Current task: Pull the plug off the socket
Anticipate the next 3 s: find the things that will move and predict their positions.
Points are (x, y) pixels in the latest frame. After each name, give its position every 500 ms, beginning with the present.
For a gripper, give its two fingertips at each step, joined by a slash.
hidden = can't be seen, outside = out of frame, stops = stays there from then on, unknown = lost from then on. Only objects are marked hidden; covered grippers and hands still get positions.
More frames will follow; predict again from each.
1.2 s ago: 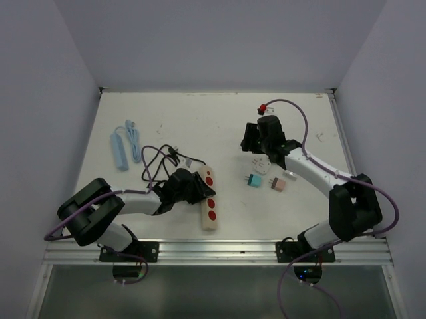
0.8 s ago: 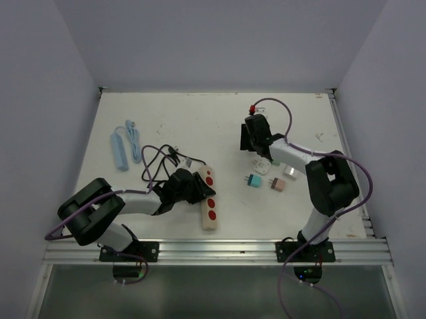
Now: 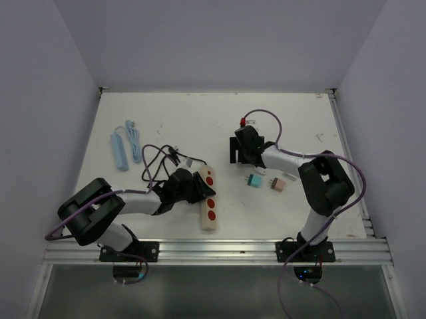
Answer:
beige power strip with red sockets: (208, 197) (200, 182) (188, 165) stops
robot's left gripper: (208, 195)/(213, 193) (201, 177)/(207, 176) (176, 158)/(191, 155) (174, 141)/(192, 136) (114, 114)/(142, 113) (18, 154)/(51, 145) (32, 153)/(65, 142)
robot's right gripper: (234, 158)/(253, 157) (248, 143)/(271, 143) (270, 157)/(294, 158) (286, 157)/(313, 158) (320, 155)/(350, 159) (345, 161)/(376, 166) (343, 160)/(375, 164)

